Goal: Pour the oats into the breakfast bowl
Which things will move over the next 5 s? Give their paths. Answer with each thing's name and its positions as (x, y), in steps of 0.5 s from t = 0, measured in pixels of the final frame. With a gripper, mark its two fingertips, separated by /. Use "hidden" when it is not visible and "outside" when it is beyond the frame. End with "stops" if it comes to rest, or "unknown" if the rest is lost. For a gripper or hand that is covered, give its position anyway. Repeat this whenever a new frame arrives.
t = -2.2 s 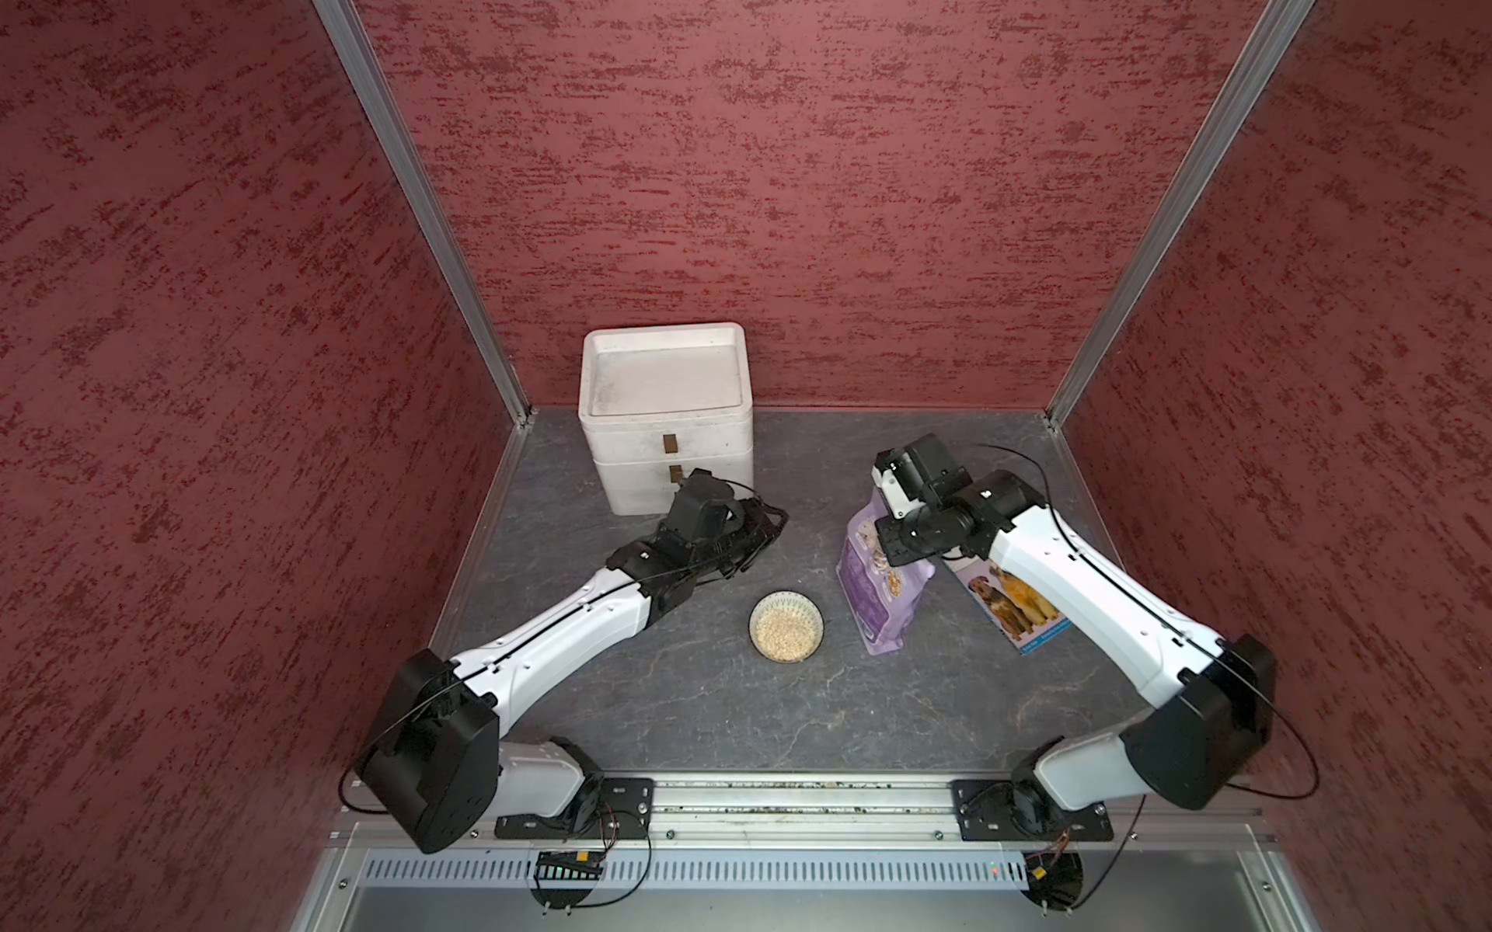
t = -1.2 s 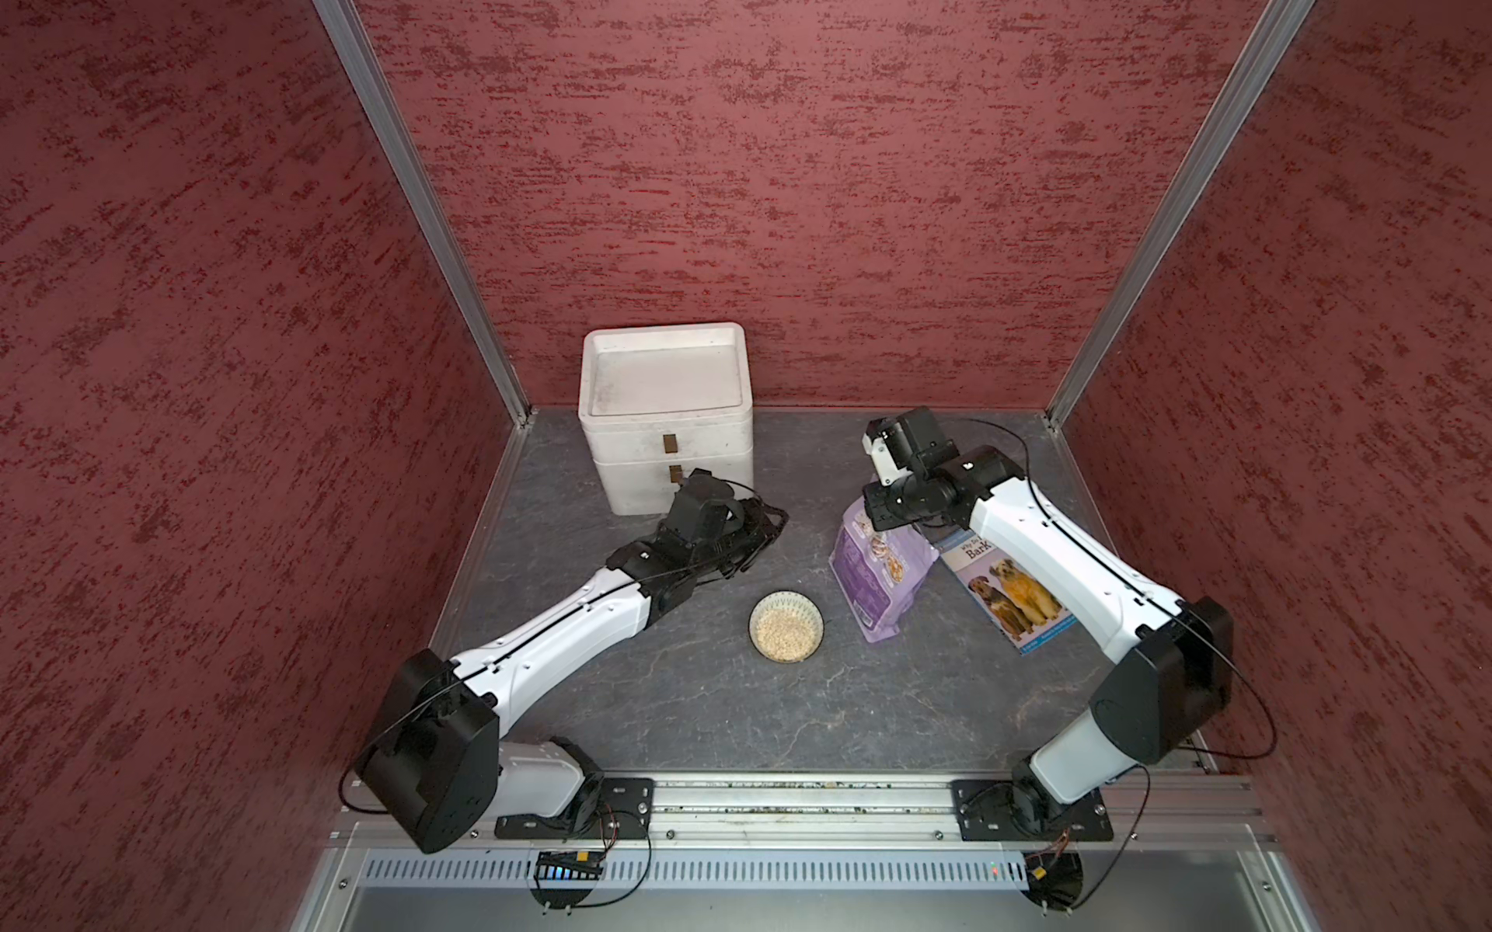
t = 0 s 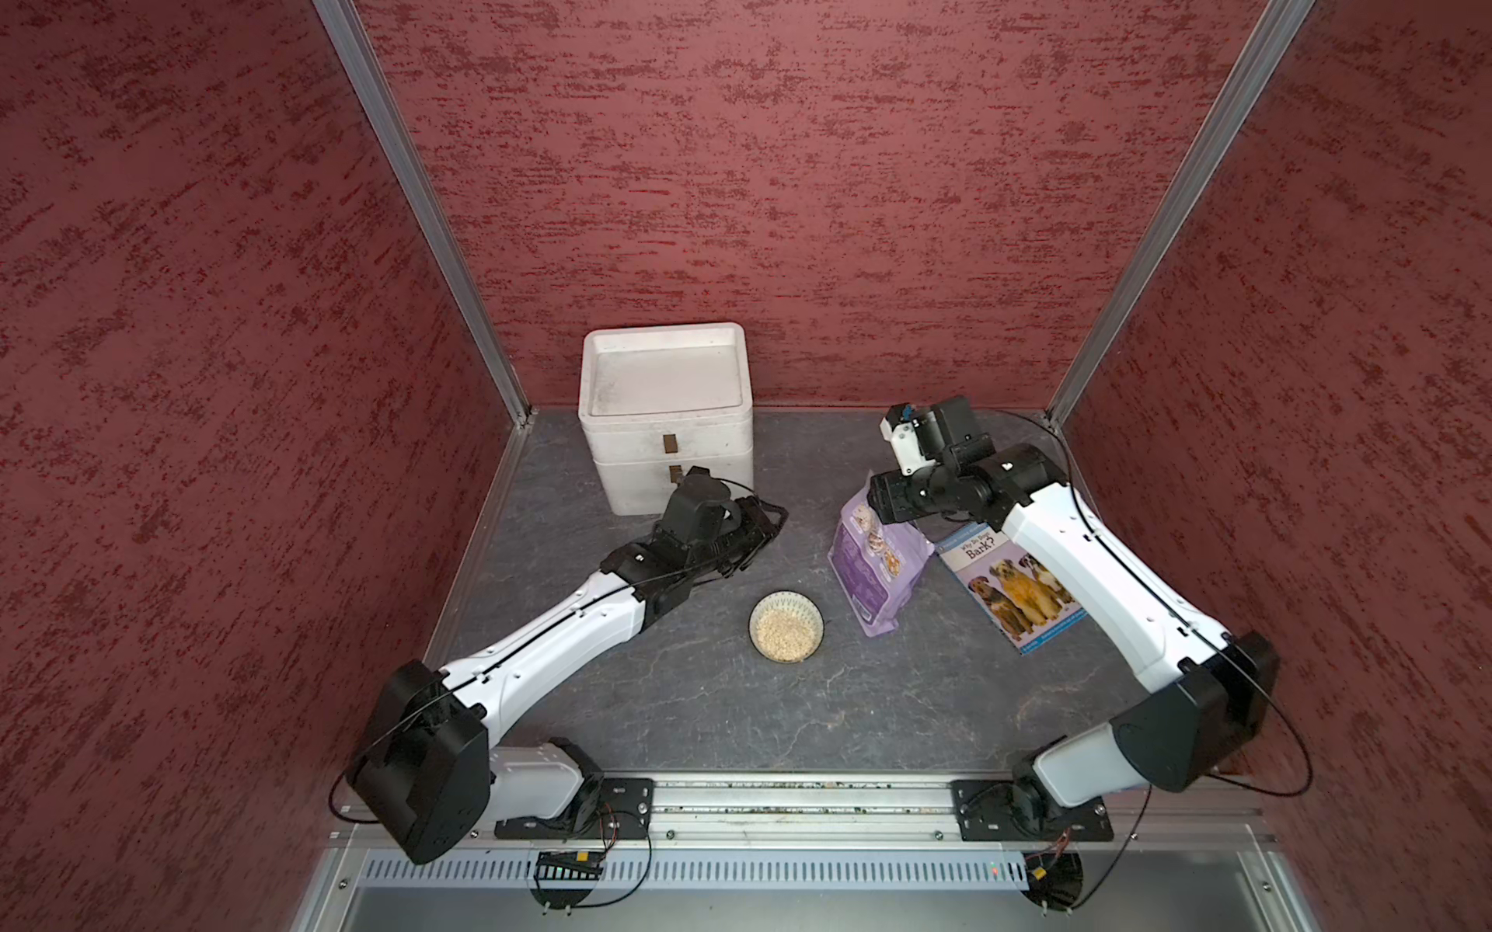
robot's left gripper: (771, 531)/(787, 513) (770, 531)/(787, 514) (770, 531)/(787, 514) (772, 534)/(790, 517) (773, 535)/(790, 517) (773, 534)/(790, 517) (701, 516)/(748, 491) (555, 548)/(611, 520) (564, 559)/(620, 543) (564, 531)/(619, 519) (562, 477)/(615, 456)
robot's right gripper: (871, 499)/(910, 489) (885, 517)/(900, 512) (890, 515)/(893, 514) (882, 525)/(895, 520) (882, 530)/(909, 522) (905, 539)/(911, 538) (958, 522)/(1025, 525) (1000, 526)/(1066, 545) (983, 530)/(1044, 544) (976, 524)/(1038, 535) (990, 464)/(1057, 473)

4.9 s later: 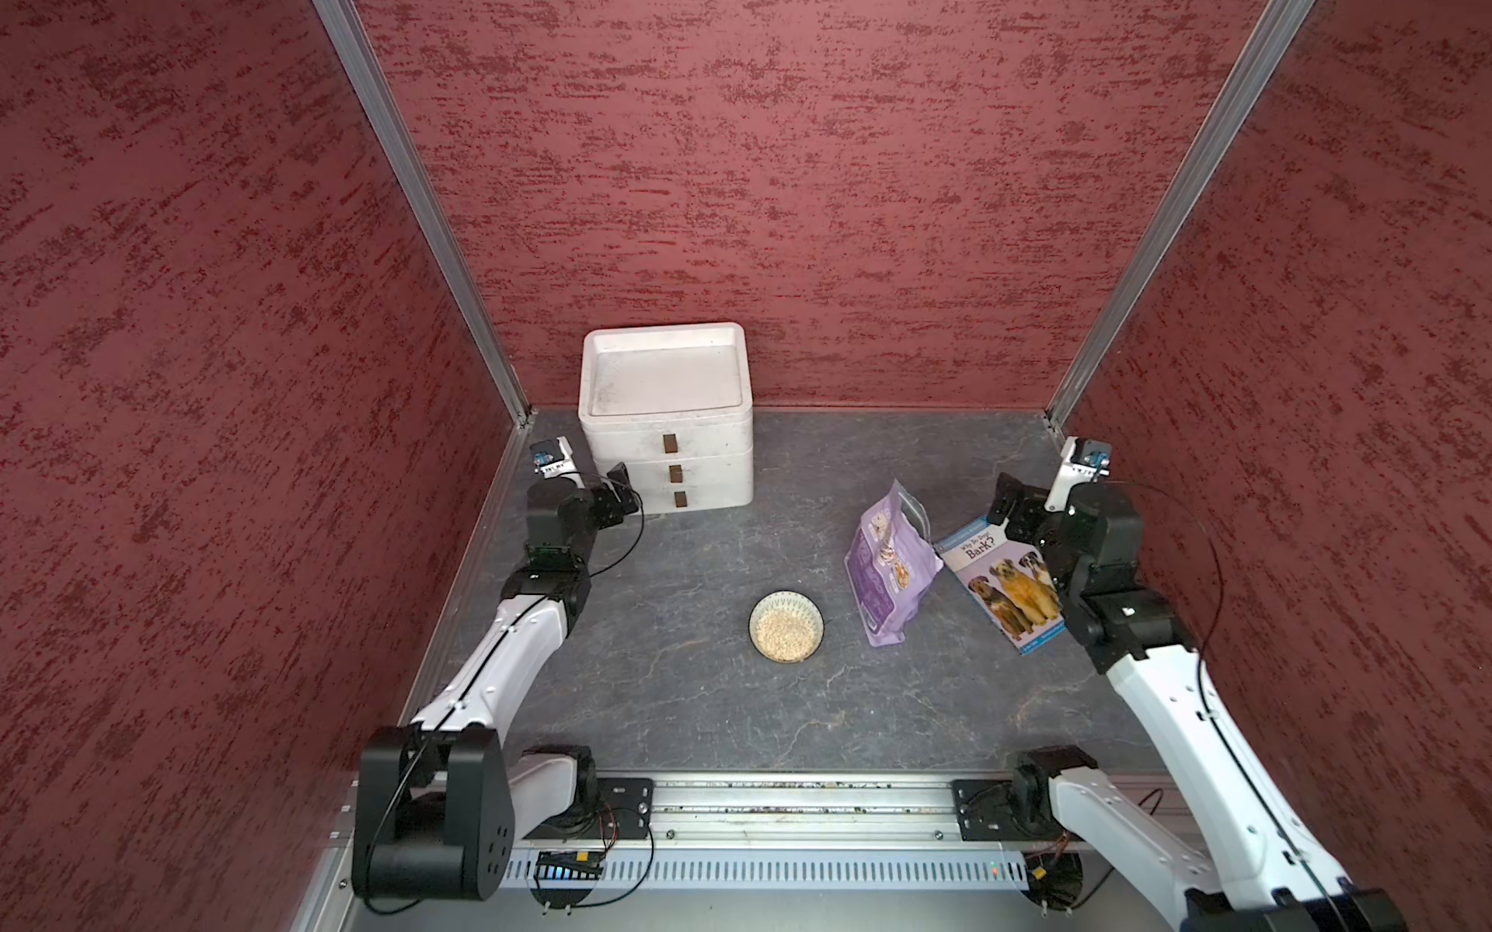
robot's left gripper: (567, 484)/(622, 467) (638, 511)/(683, 491) (727, 540)/(767, 528) (815, 553)/(847, 544) (846, 550)/(872, 542) (864, 552)/(890, 545) (865, 551)/(890, 544) (875, 539)/(894, 533) (891, 527)/(897, 524) stops
robot's right gripper: (1000, 477)/(1068, 492) (913, 543)/(954, 539) (906, 568)/(939, 562) (891, 553)/(911, 549) (897, 536)/(901, 535) (899, 509)/(901, 508) (895, 500)/(897, 500) (886, 490)/(900, 489) (891, 499)/(905, 497) (900, 503)/(903, 502) (900, 513)/(912, 509)

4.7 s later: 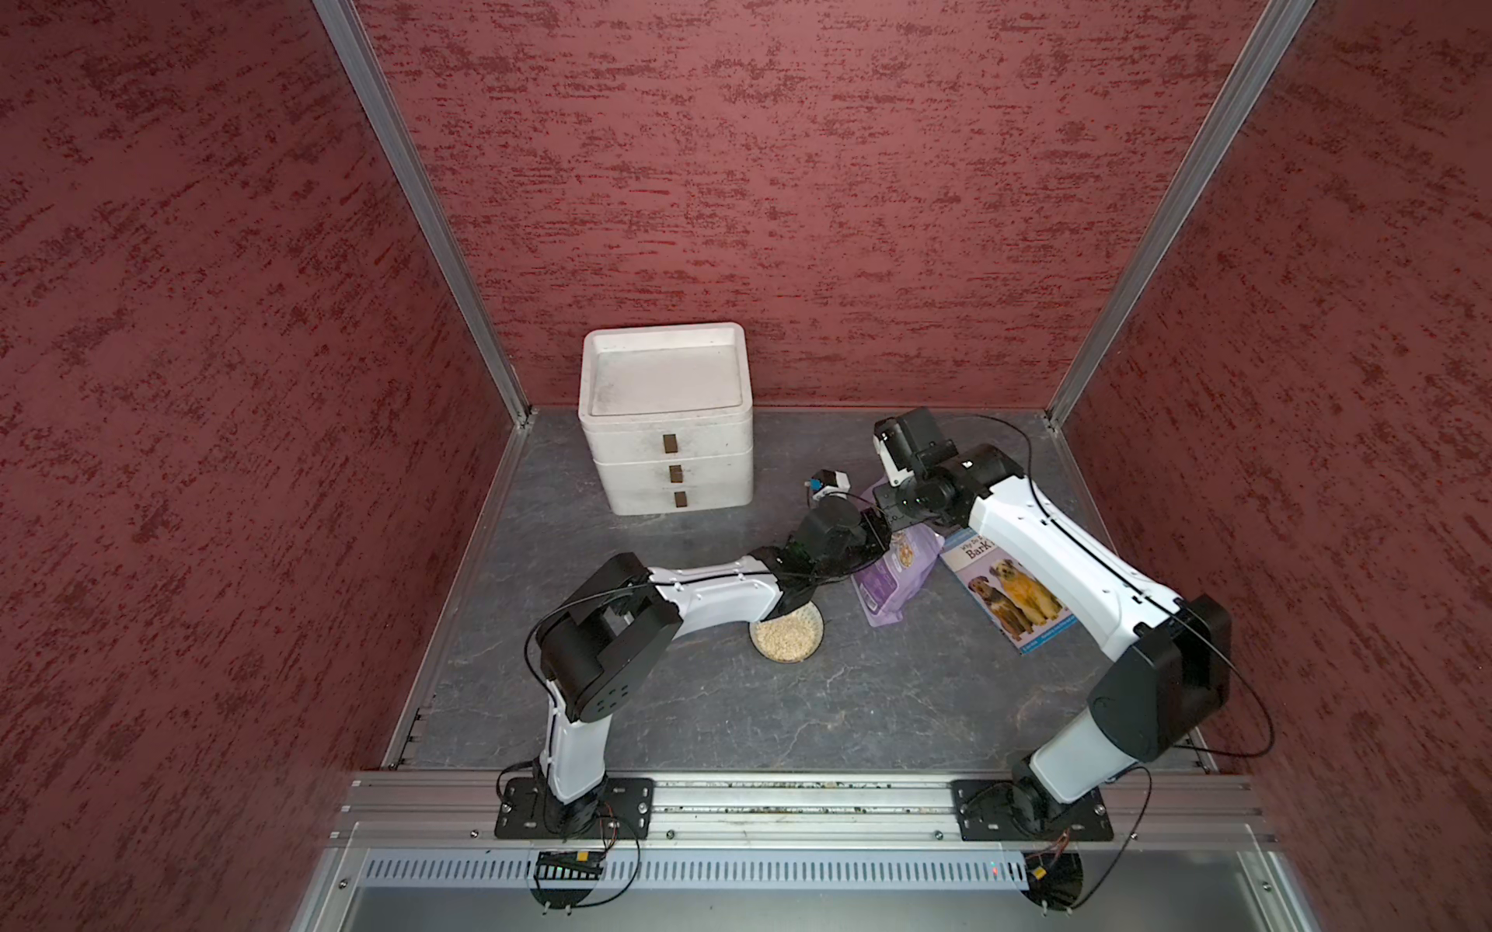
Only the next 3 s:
robot's left gripper: (893, 525)/(894, 524) (889, 526)/(890, 526) (789, 501)/(836, 485) (574, 534)/(632, 510) (526, 579)/(580, 549) (550, 529)/(605, 514) (579, 525)/(635, 519)
robot's right gripper: (900, 503)/(903, 502) (907, 515)/(910, 514) (909, 515)/(912, 515) (888, 501)/(948, 498) (996, 504)/(1060, 523) (968, 524)/(1026, 534) (955, 518)/(1012, 524)

